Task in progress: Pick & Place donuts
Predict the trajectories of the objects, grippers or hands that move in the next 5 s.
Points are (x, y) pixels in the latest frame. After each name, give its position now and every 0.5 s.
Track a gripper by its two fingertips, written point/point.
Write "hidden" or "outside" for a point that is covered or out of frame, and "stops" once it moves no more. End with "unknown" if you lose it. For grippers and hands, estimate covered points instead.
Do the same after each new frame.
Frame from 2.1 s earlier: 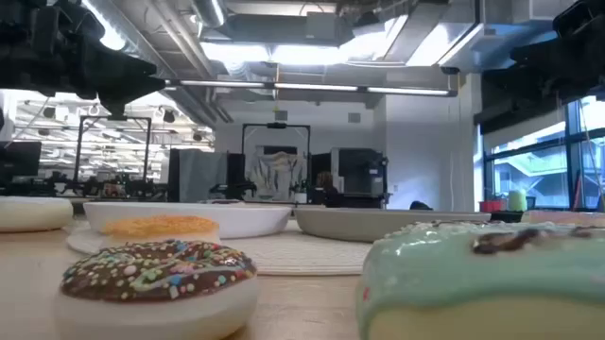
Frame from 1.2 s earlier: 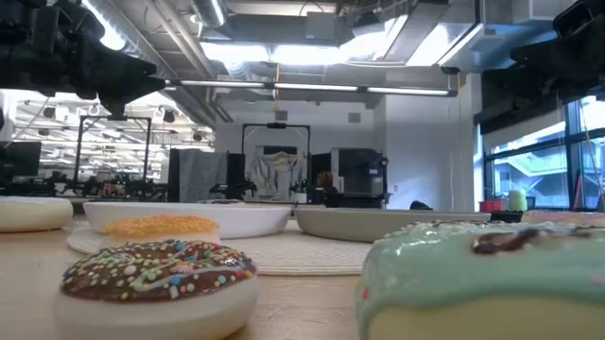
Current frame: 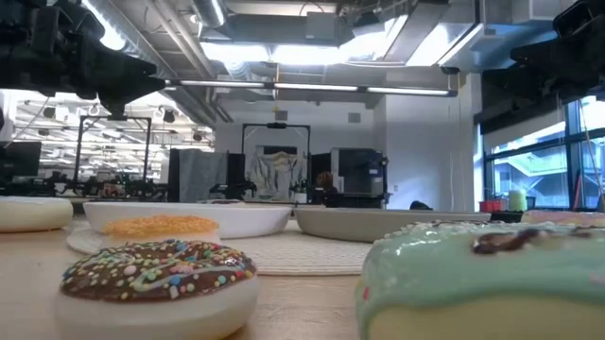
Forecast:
chocolate-drizzled donut: (225, 209) (225, 209) (225, 209) (225, 209) (225, 209) (225, 209) (225, 209) (225, 209) (226, 203) (226, 193) (219, 191)
robot's left gripper: (165, 85)/(157, 73) (165, 85)/(157, 73) (165, 85)/(157, 73) (165, 85)/(157, 73) (165, 86)/(158, 70) (170, 96)/(176, 83) (199, 137)/(213, 131) (209, 196)/(223, 193) (206, 209)/(219, 207) (211, 207)/(216, 206) (213, 171)/(215, 169)
robot's right gripper: (508, 56)/(482, 76) (508, 55)/(482, 76) (508, 55)/(482, 78) (509, 53)/(483, 79) (509, 52)/(483, 80) (491, 62)/(475, 87) stops

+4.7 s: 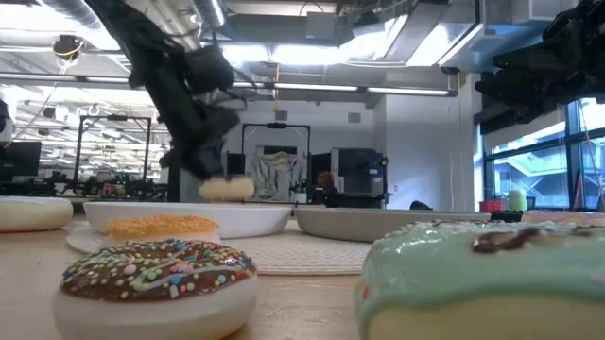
chocolate-drizzled donut: (227, 189) (213, 192) (212, 191) (232, 194) (248, 201) stops
robot's left gripper: (220, 187)/(223, 185) (206, 180)/(208, 178) (190, 199)/(191, 197) (236, 205)/(237, 203) (248, 202)/(249, 200) (248, 202)/(252, 199) (239, 199)/(243, 190) (155, 184)/(165, 178) (66, 188)/(77, 189) (27, 185)/(38, 188) (1, 199)/(15, 205)
robot's right gripper: (491, 64)/(475, 87) (489, 66)/(474, 87) (488, 66)/(474, 88) (488, 67)/(474, 89) (486, 76)/(472, 96) (485, 81)/(471, 100) stops

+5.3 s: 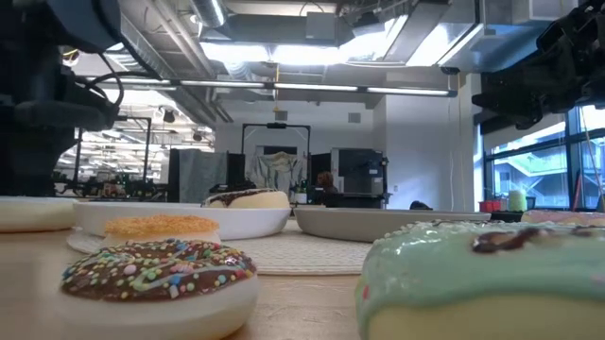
chocolate-drizzled donut: (246, 205) (246, 205) (250, 205) (273, 206) (296, 207) stops
pale blue frosted donut: (29, 214) (31, 212) (49, 204) (128, 171) (207, 139) (197, 198) (195, 190) (195, 190) (196, 210) stops
white plate: (181, 220) (181, 220) (186, 220) (211, 222) (235, 223) stops
grey plate: (391, 225) (391, 225) (395, 225) (416, 225) (436, 225) stops
robot's left gripper: (18, 203)/(34, 206) (22, 217)/(36, 220) (30, 214)/(35, 215) (102, 169)/(103, 169) (212, 154)/(214, 153) (200, 214)/(202, 213) (199, 205)/(201, 204) (197, 206)/(201, 203) (190, 209)/(195, 204) (192, 180)/(198, 173) (250, 116)/(260, 112)
robot's right gripper: (485, 81)/(471, 101) (485, 81)/(471, 101) (484, 82)/(471, 101) (483, 83)/(471, 101) (482, 83)/(470, 102) (481, 84)/(470, 102) (481, 83)/(470, 102) (481, 83)/(470, 102) (481, 83)/(470, 102) (478, 86)/(470, 104) (467, 104)/(476, 112)

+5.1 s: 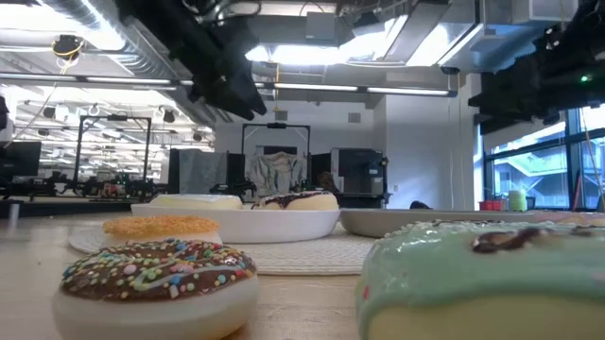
small golden donut: hidden hidden hidden hidden hidden hidden hidden hidden hidden (428, 182) (415, 182)
robot's left gripper: (254, 118)/(264, 113) (266, 110)/(277, 107) (264, 119)/(274, 115) (279, 96)/(287, 86) (279, 89)/(286, 77) (279, 90)/(284, 79) (279, 90)/(284, 79) (276, 95)/(280, 85) stops
robot's right gripper: (468, 106)/(480, 113) (470, 118)/(485, 128) (459, 105)/(464, 120) (452, 122)/(450, 134) (450, 132)/(468, 135) (461, 185)/(476, 183) (461, 213)/(474, 211) (462, 220)/(470, 218) (458, 212)/(458, 212) (413, 165)/(413, 166) (416, 192)/(416, 193)

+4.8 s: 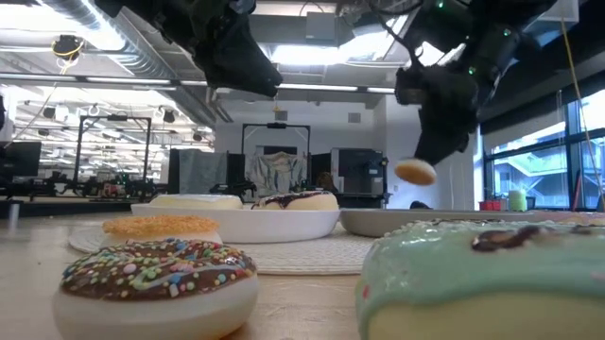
small golden donut: (415, 172) (416, 198) (416, 213) stops
robot's left gripper: (276, 94)/(281, 84) (276, 94)/(280, 85) (276, 94)/(280, 85) (276, 94)/(280, 85) (241, 115)/(237, 97) (96, 130)/(79, 104) outside outside outside outside outside
robot's right gripper: (412, 176)/(413, 177) (412, 209)/(412, 209) (412, 211)/(414, 213) (414, 201)/(418, 205) (398, 168)/(400, 172) stops

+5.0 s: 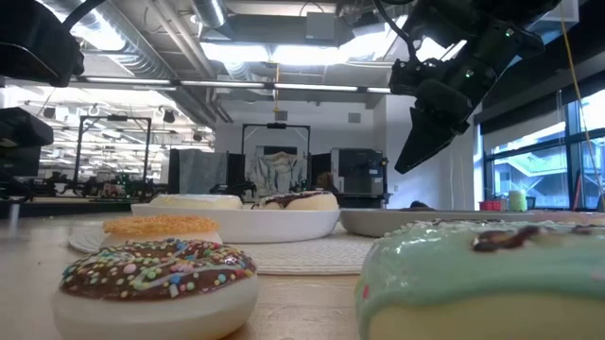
small purple sprinkled donut: hidden (47, 145) (269, 69) (285, 60) (300, 51) (315, 42) (362, 88) (409, 135) (437, 171) (439, 192) (441, 212)
robot's left gripper: outside (83, 146)/(81, 145) (270, 70)/(271, 70) (293, 79)/(294, 79) (305, 51)/(306, 50) (309, 45)/(311, 45) (304, 48)/(308, 47) (252, 40)/(270, 41) stops
robot's right gripper: (396, 170)/(399, 171) (356, 130)/(360, 136) (331, 66)/(332, 74) (326, 49)/(330, 60) (324, 42)/(327, 55) (323, 36)/(325, 43) (324, 42)/(325, 43) (391, 96)/(391, 96) (451, 160)/(451, 161) (456, 187)/(456, 188) (455, 210)/(455, 211)

